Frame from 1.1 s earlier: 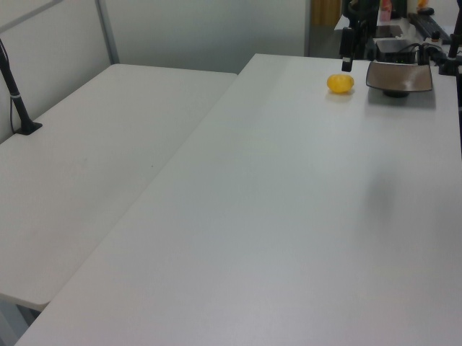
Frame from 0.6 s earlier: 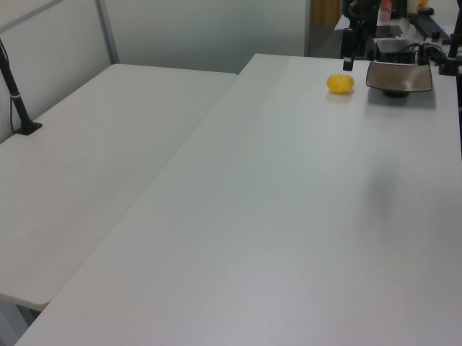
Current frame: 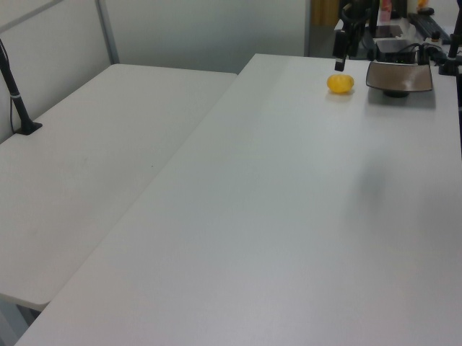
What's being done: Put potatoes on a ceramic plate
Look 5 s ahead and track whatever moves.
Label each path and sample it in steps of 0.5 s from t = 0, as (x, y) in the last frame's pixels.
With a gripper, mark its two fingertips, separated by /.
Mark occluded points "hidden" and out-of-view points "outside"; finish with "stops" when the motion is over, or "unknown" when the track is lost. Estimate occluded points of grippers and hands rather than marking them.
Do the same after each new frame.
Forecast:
yellow potato: (340, 84) (340, 84) (340, 84) (340, 84) (340, 84) (340, 83) (342, 76) (353, 55) (381, 56) (407, 76) (406, 78)
gripper: (351, 57)/(340, 71) (349, 43)/(334, 57) (352, 40)/(340, 57) (352, 45)/(341, 63) (345, 69)/(336, 87) (344, 75)/(336, 92) (342, 73)/(336, 87) (355, 50)/(347, 64) (379, 49)/(372, 62) stops

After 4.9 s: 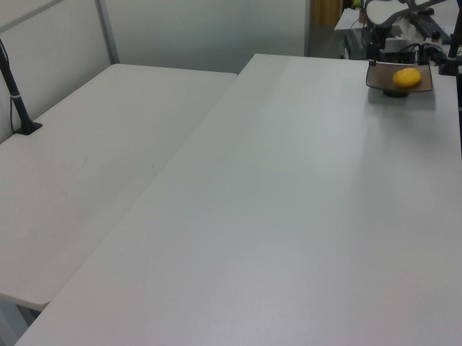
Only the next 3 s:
gripper: (381, 49)/(373, 64) (384, 44)/(374, 54) (383, 36)/(373, 44) (369, 44)/(360, 52) (354, 65)/(347, 78) (355, 66)/(348, 81) (357, 63)/(348, 76)

